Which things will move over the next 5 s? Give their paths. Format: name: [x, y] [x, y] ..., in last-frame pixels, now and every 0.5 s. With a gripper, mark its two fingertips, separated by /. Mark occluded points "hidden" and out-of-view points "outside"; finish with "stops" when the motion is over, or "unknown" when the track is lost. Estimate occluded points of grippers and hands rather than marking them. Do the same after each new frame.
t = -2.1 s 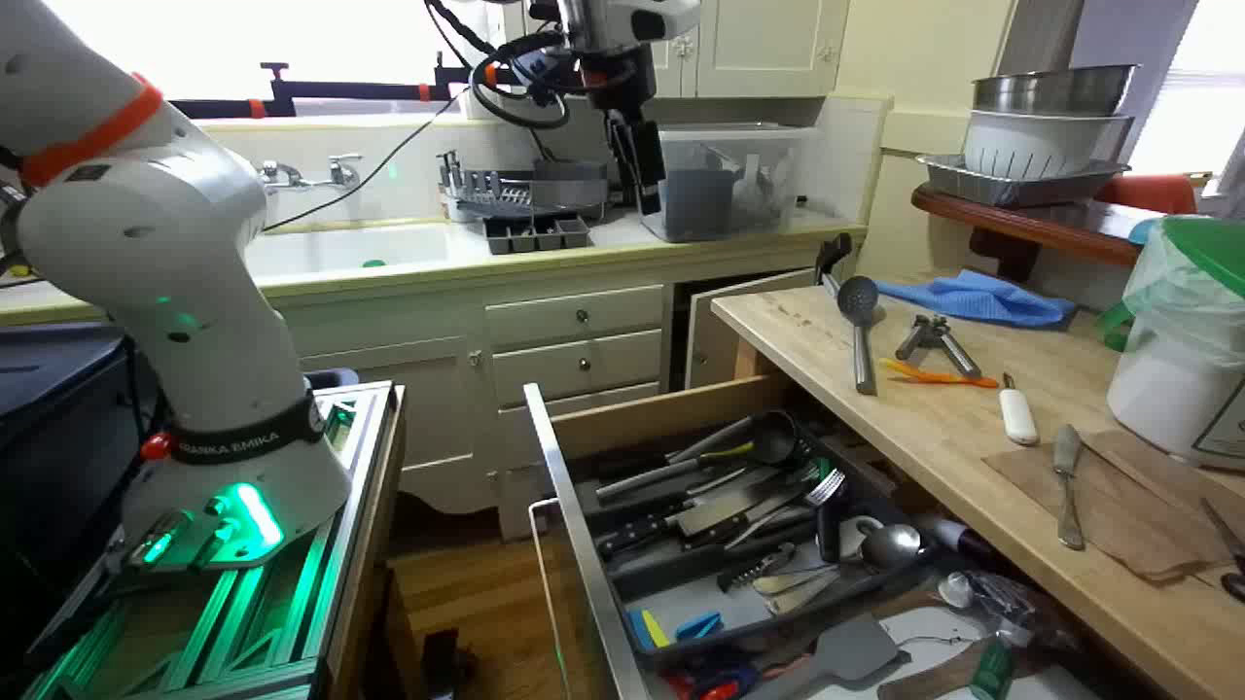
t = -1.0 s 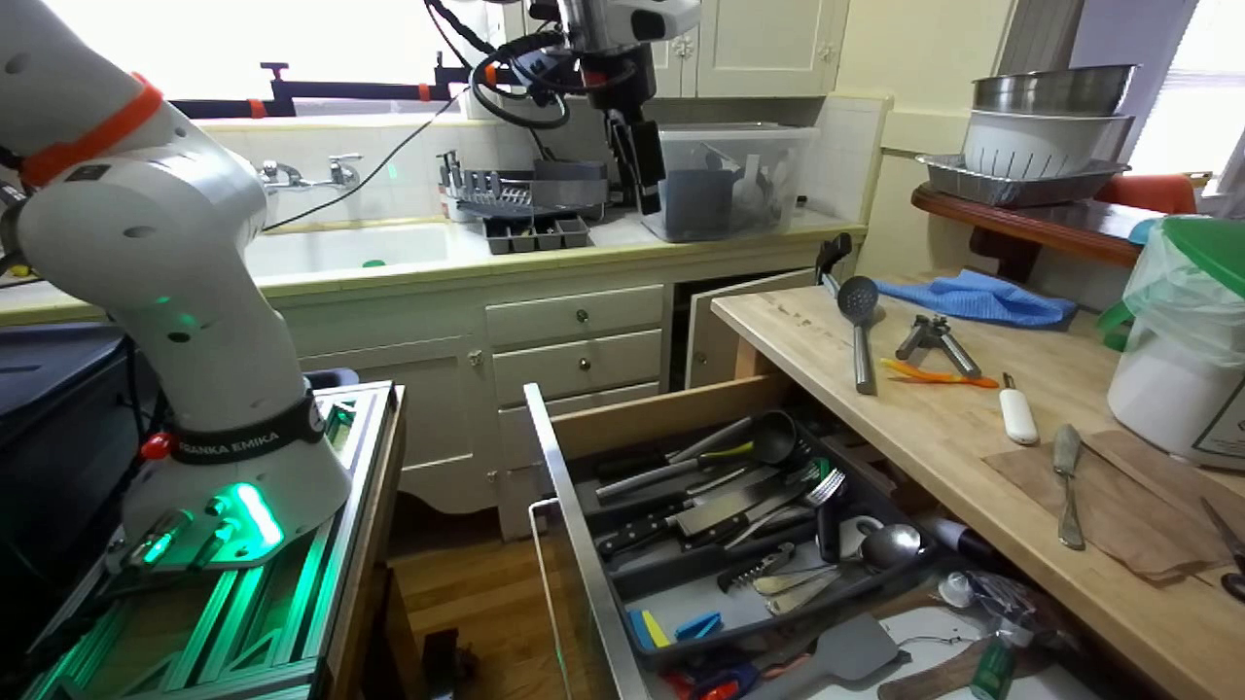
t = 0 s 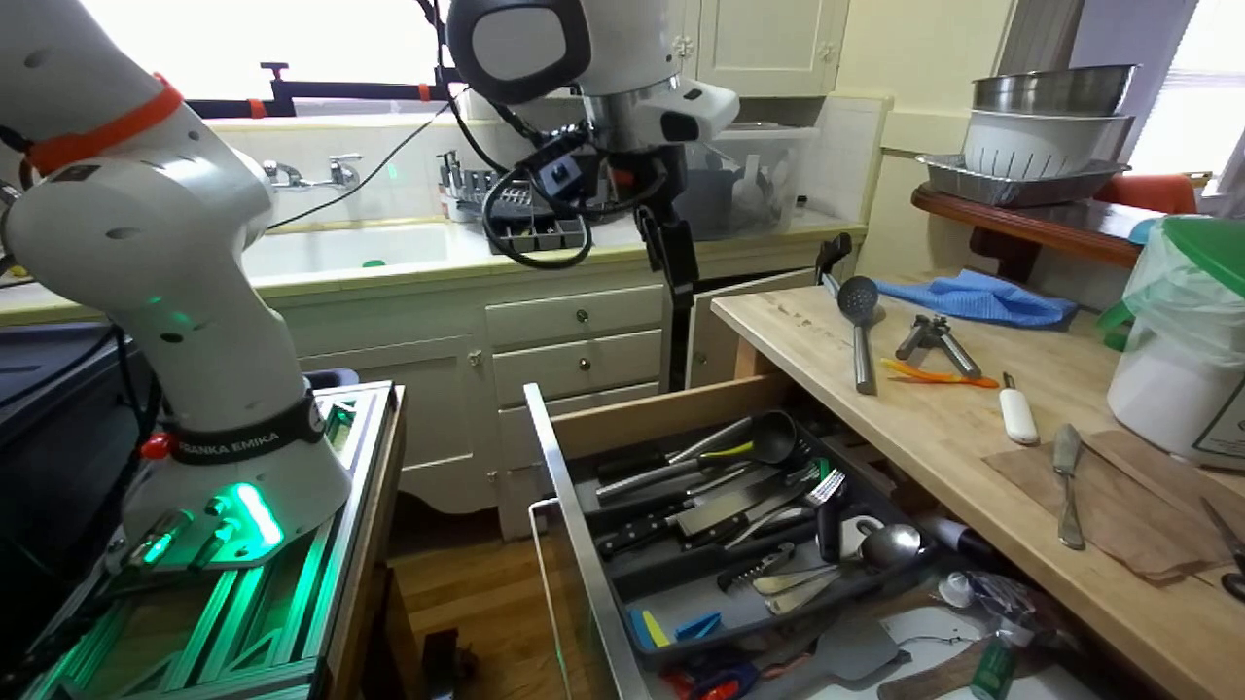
gripper: [682, 305]/[658, 270] [738, 374]/[711, 335] [746, 382]/[718, 343] [759, 392]/[729, 352] [779, 421]/[742, 379] [818, 480]/[773, 430] [855, 511]/[806, 460] [837, 543]/[792, 489] [841, 535]/[795, 483] [851, 550]/[805, 496] [849, 558]/[819, 521]

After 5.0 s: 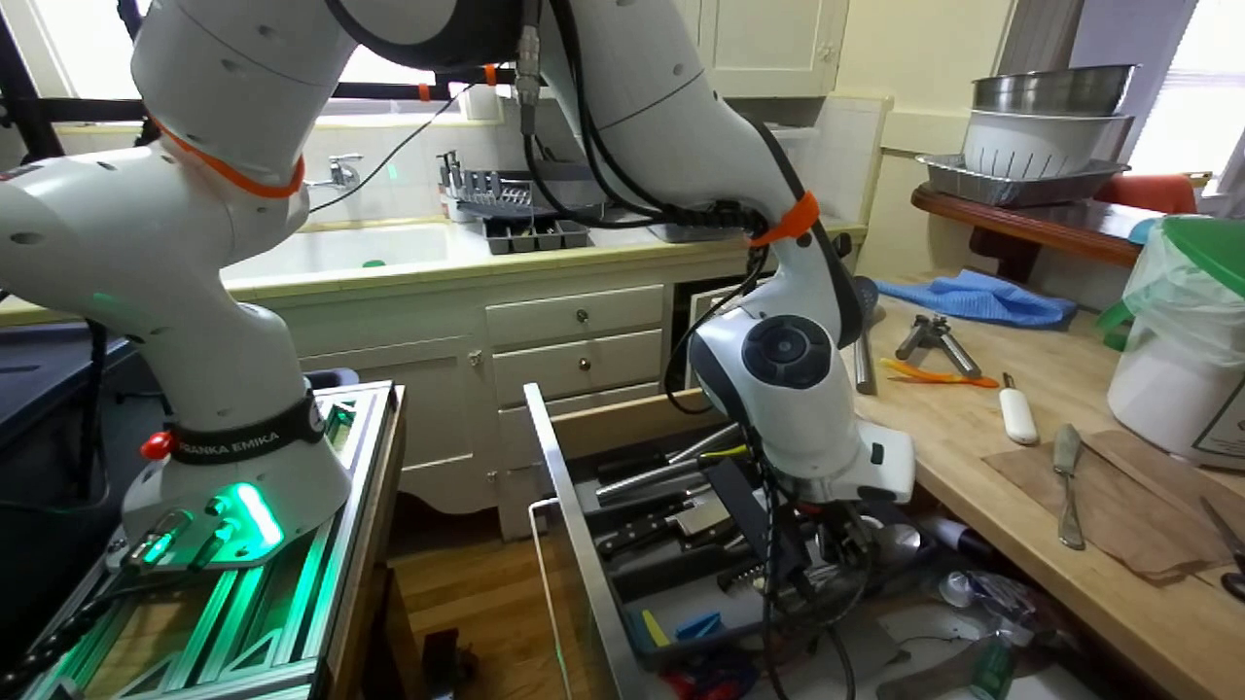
large silver spoon: [846, 560] [846, 560] [846, 560] [846, 560] [846, 560] [844, 558] [836, 547] [826, 528] [811, 519] [797, 511] [783, 507]
gripper: [849, 558]/[819, 521] [844, 575]/[816, 539] [844, 573]/[823, 546] [843, 569]/[830, 553] [842, 569]/[832, 557] [839, 566]/[834, 559] [826, 551]/[821, 545] [817, 536]/[812, 529] [809, 508]/[804, 502] [786, 488]/[781, 483] [769, 499]/[764, 495]

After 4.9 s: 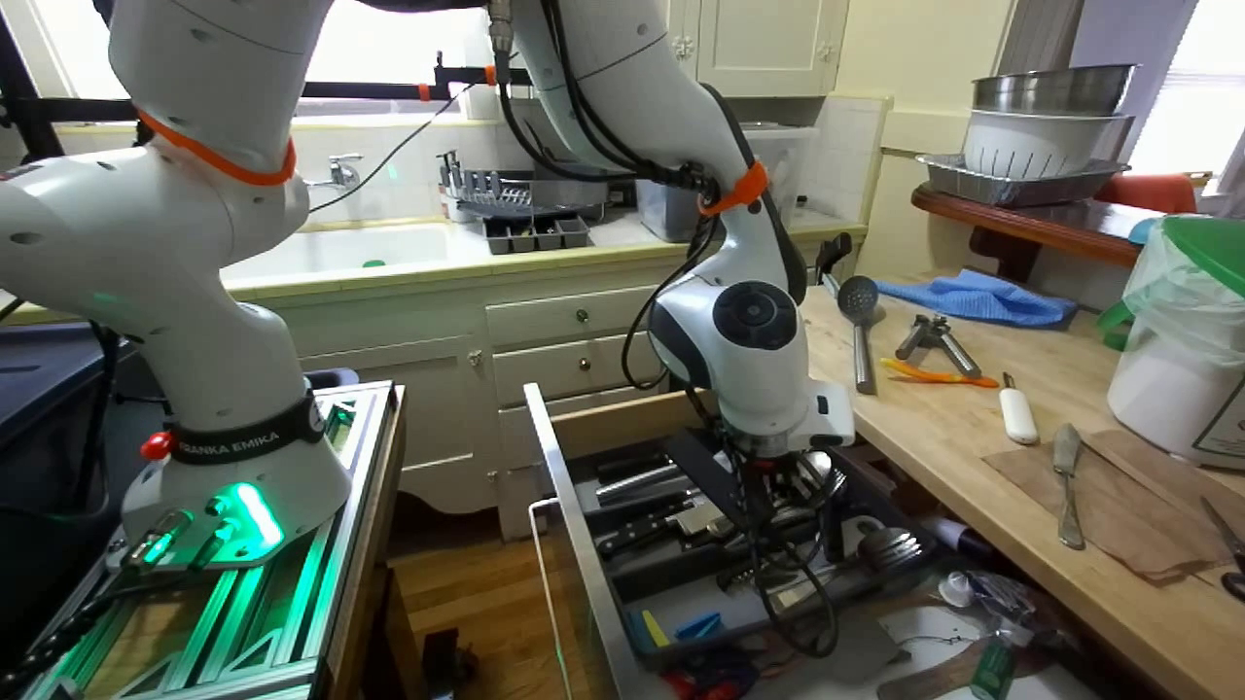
large silver spoon: [786, 506] [776, 511] [766, 517] stops
gripper: [772, 496]/[767, 491] [765, 505]/[760, 501] [765, 508]/[759, 504] [765, 513]/[757, 507] [798, 523]/[760, 492] [819, 558]/[777, 501] [819, 567]/[797, 530] [825, 593]/[802, 552] [821, 574]/[817, 569] [826, 579]/[815, 560] [825, 577]/[813, 558]

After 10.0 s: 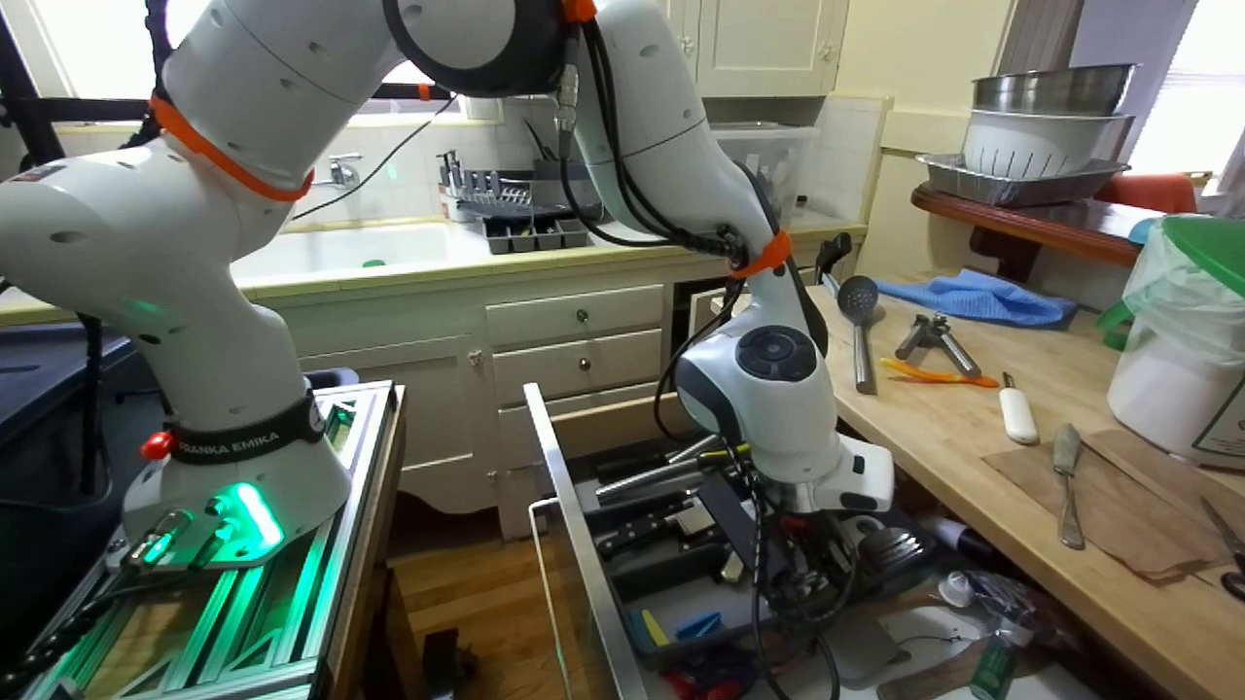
gripper: [823, 577]/[814, 567] [825, 581]/[807, 560] [833, 588]/[794, 543] [821, 573]/[778, 525] [825, 574]/[789, 531] [828, 570]/[796, 532] [825, 564]/[804, 538] [820, 566]/[805, 547] stops

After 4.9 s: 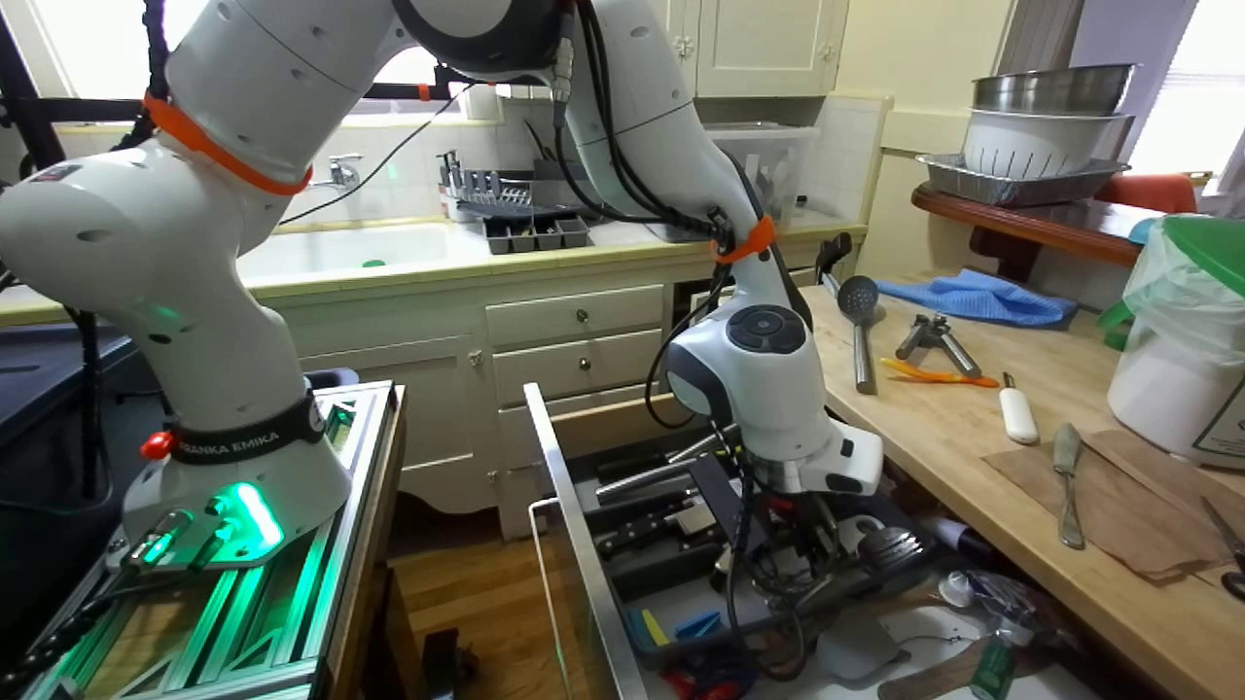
silver serving fork: [844, 574] [844, 574] [844, 574] [844, 574] [844, 574] [844, 574] [844, 574] [844, 571] [837, 561] [824, 541] [818, 523]
gripper: [818, 573]/[803, 553] [817, 572]/[801, 550] [818, 566]/[803, 547] [819, 568]/[801, 544] [818, 569]/[801, 546] [814, 575]/[797, 551] [809, 574]/[798, 558] [807, 574]/[800, 564] [811, 570]/[804, 559] [821, 545]/[813, 534] [824, 532]/[816, 521]

